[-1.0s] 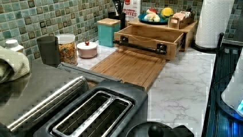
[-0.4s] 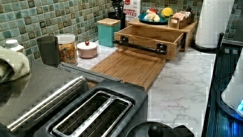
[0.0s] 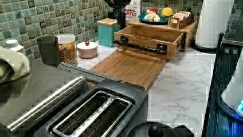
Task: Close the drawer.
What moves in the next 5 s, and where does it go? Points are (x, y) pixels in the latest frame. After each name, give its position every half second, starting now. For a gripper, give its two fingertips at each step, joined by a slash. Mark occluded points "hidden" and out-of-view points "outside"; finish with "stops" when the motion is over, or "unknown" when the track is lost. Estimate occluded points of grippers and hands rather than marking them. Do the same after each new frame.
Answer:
wooden drawer with black handle: (148, 42) (148, 42) (148, 42) (148, 42) (149, 41) (150, 40) (152, 39) (155, 37) (158, 35) stops
black robot gripper: (121, 29)/(124, 30) (125, 40)/(128, 40) (124, 47)/(127, 47) (125, 52)/(127, 52) (128, 51)/(131, 52) (132, 49)/(134, 50) (136, 47)/(138, 47) (141, 43)/(143, 43) (146, 39)/(148, 39) stops

